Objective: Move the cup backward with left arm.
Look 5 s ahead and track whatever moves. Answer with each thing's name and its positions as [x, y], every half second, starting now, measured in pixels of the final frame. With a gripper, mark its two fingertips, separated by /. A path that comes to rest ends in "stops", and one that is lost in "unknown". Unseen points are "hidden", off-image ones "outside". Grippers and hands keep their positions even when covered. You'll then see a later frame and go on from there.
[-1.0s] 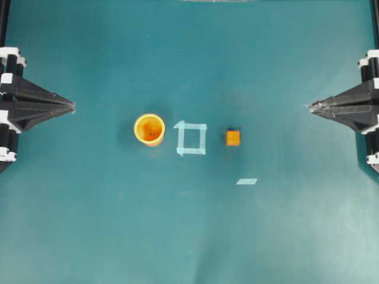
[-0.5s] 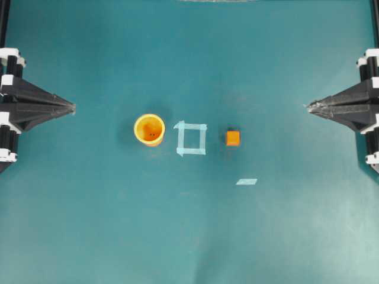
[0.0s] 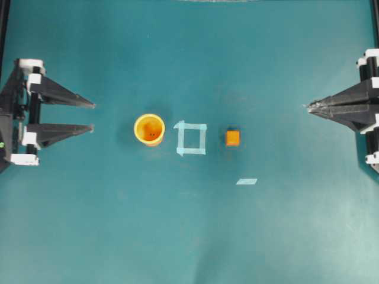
orange cup: [149, 130] [149, 130] [149, 130] [150, 130] [153, 131] [156, 131] [158, 130] [159, 124] [161, 96] [158, 65] [155, 35]
robot's left gripper: [94, 100]/[92, 130] [121, 104]/[120, 144] [134, 98]/[136, 137] [134, 107]/[135, 143] [146, 117]/[147, 151] [162, 116]/[163, 150] [167, 116]/[168, 149] [167, 114]/[168, 143] [168, 82]/[174, 110] [165, 45]/[175, 71] [157, 19]/[171, 41]

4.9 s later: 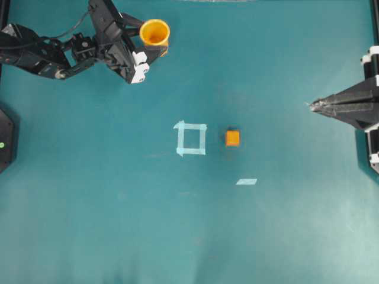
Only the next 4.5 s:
orange cup: [155, 37] [157, 22] [156, 17] [154, 14] [152, 11] stops
robot's left gripper: [157, 21]/[171, 43] [158, 7]/[174, 27] outside/[172, 19] outside/[171, 19] outside/[169, 14] stops

